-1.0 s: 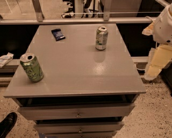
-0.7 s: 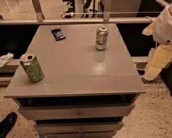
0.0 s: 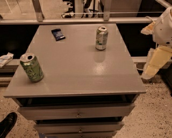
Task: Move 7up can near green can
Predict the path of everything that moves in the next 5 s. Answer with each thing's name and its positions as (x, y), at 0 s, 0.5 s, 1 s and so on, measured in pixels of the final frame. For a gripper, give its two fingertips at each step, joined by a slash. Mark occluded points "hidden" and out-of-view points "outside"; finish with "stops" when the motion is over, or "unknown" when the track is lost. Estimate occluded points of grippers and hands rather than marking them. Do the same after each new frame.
white and green 7up can: (102, 38) (102, 38) (102, 38) (102, 38) (102, 38) (102, 38) (102, 38) (102, 38) (102, 37) (101, 34) (100, 34)
robot gripper with yellow fingers: (145, 77)/(142, 32) (132, 68)/(134, 28) (120, 59)/(126, 24) (108, 52)/(119, 22) (98, 47)/(113, 22) (98, 44)/(114, 22) (96, 44)/(111, 25) (96, 41)/(106, 28) (97, 37)/(104, 28) (96, 35)/(103, 25) (95, 35)/(102, 26)

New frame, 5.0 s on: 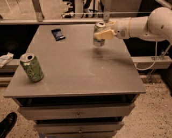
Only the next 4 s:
white and green 7up can: (100, 34) (86, 42) (73, 51) (64, 56) (58, 61) (54, 64) (50, 66) stops
robot gripper with yellow fingers: (95, 35)/(102, 26) (82, 44)/(89, 34) (69, 53)/(75, 41) (59, 59)/(65, 46) (53, 65)/(59, 51) (49, 68)/(53, 54) (45, 71)/(49, 55) (53, 76)/(60, 44) (73, 67)/(75, 32)

